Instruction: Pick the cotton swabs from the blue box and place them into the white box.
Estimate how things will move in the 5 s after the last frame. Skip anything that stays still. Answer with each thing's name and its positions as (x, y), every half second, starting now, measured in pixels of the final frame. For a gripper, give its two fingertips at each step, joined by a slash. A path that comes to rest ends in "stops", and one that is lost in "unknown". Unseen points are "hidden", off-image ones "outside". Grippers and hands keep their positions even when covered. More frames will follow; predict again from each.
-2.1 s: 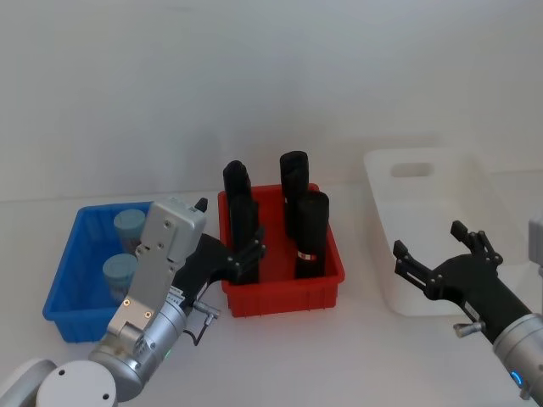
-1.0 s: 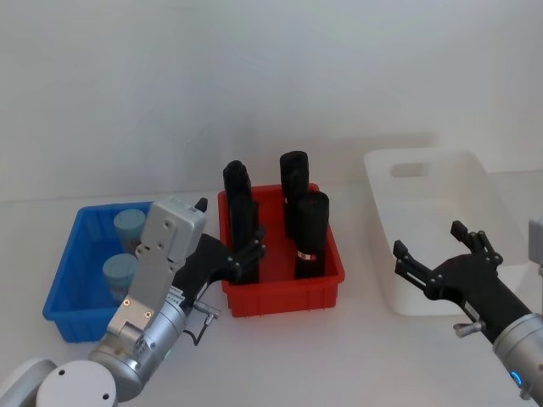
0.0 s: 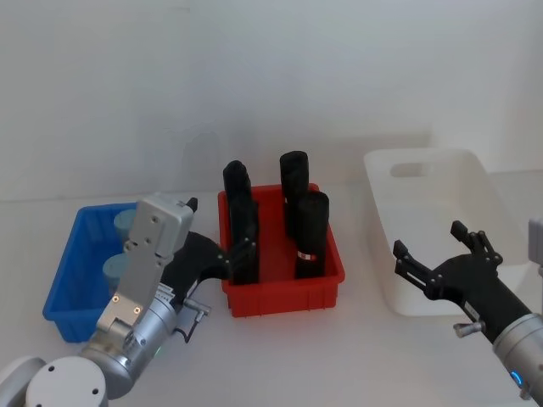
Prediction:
cotton swab jar with light blue lid: (124, 280) (124, 280) (124, 280) (124, 280) (124, 280) (124, 280) (128, 276) (133, 257) (152, 234) (187, 227) (220, 222)
robot's left gripper: (192, 206)/(248, 230) (154, 213)/(207, 230) (116, 230)/(167, 241) (99, 245)/(147, 253) (96, 254)/(143, 263) (99, 261)/(142, 269) (110, 261)/(140, 266) (113, 233)/(144, 242) (130, 202)/(162, 213) (164, 193)/(194, 207) (206, 189)/(233, 205)

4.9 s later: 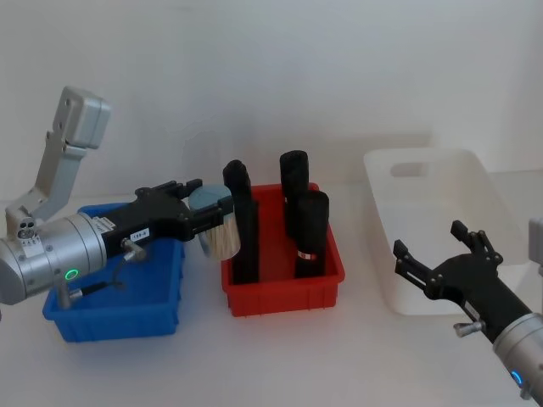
cotton swab jar with light blue lid: (216, 222) (234, 222) (239, 223) (242, 223) (243, 223) (241, 224) (238, 225) (237, 223) (246, 219) (284, 212) (344, 204)
robot's left gripper: (200, 189)/(227, 205) (220, 188)/(246, 205) (226, 188)/(252, 206) (227, 188)/(253, 206) (228, 188)/(253, 206) (228, 188)/(253, 206) (228, 188)/(253, 206) (225, 186)/(256, 208) (221, 184)/(259, 211) stops
robot's right gripper: (397, 246)/(452, 226) (393, 247)/(448, 226) (359, 259)/(410, 230) (292, 275)/(337, 235) (235, 275)/(277, 232) (216, 266)/(258, 224) (213, 253)/(248, 222) (214, 245)/(243, 220) (220, 241)/(249, 216) (261, 227)/(292, 205) (330, 206)/(363, 189)

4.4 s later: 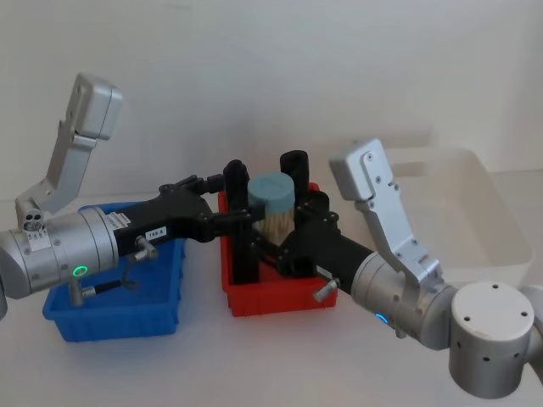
cotton swab jar with light blue lid: (272, 214) (332, 206) (392, 198) (435, 204) (415, 264) (411, 270) stops
robot's left gripper: (221, 184)/(259, 211) (221, 184)/(259, 211) (221, 184)/(259, 211) (221, 184)/(259, 211) (221, 184)/(259, 211) (221, 184)/(259, 211) (221, 184)/(259, 211) (221, 185)/(259, 212) (216, 194)/(260, 221) (210, 199)/(259, 227) (205, 204)/(258, 230)
robot's right gripper: (249, 231)/(280, 207) (314, 211)/(346, 192) (389, 197)/(423, 186) (413, 204)/(445, 196) (397, 214)/(438, 204) (391, 207)/(438, 194) (401, 186)/(451, 174) (404, 183)/(455, 170) (404, 202)/(456, 187) (401, 228)/(454, 210) (397, 245)/(452, 226)

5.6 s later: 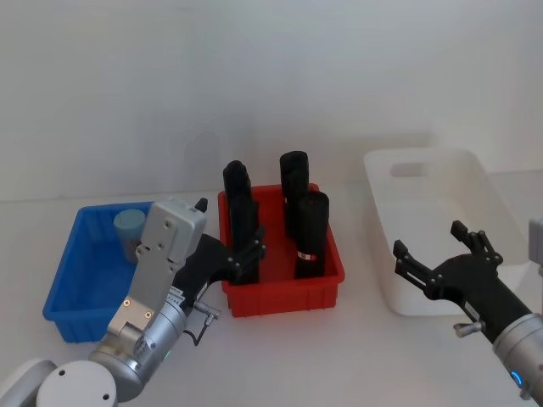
black roll of garbage bags: (311, 235) (311, 235) (311, 235) (311, 235) (311, 235) (311, 235) (311, 233) (311, 224) (328, 178) (373, 148) (417, 170)
robot's right gripper: (397, 246)/(453, 226) (394, 245)/(448, 225) (368, 239)/(418, 218) (332, 234)/(376, 210) (308, 229)/(350, 206) (293, 223)/(333, 201) (286, 216)/(311, 201) (289, 198)/(309, 186) (309, 152)/(332, 141) (356, 119)/(381, 108) (410, 122)/(437, 113)

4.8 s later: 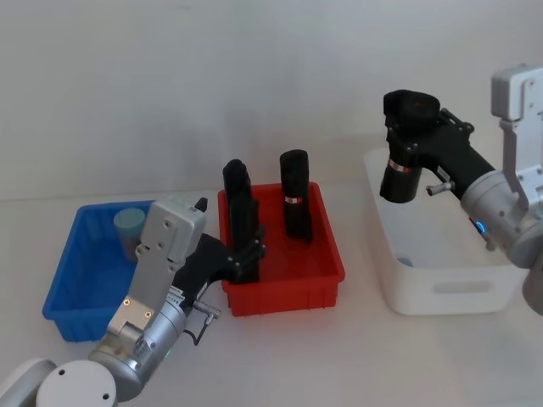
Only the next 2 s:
black roll of garbage bags: (407, 146) (432, 206) (422, 254) stops
robot's right gripper: (391, 117)/(418, 107) (420, 131)/(456, 120) (422, 140)/(474, 125) stops

